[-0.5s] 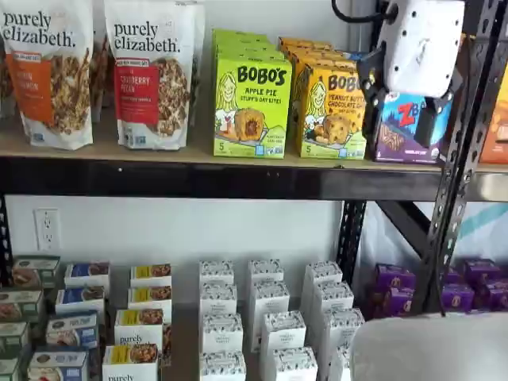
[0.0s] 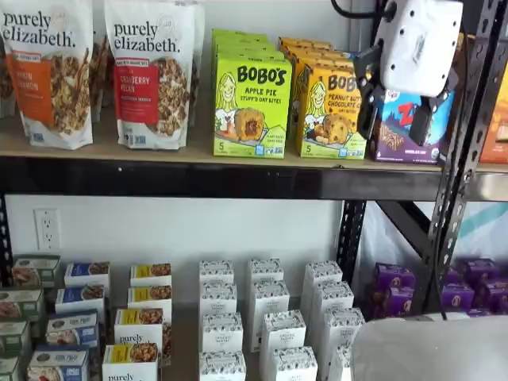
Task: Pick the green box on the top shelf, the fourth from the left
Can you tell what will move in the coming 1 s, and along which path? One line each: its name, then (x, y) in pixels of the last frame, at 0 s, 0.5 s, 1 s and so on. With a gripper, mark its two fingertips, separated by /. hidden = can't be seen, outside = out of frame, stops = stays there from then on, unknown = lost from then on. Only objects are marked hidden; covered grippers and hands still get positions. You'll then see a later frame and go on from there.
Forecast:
white gripper with black fingers: (364, 137)/(419, 144) (345, 129)/(398, 136) (318, 114)/(371, 121)

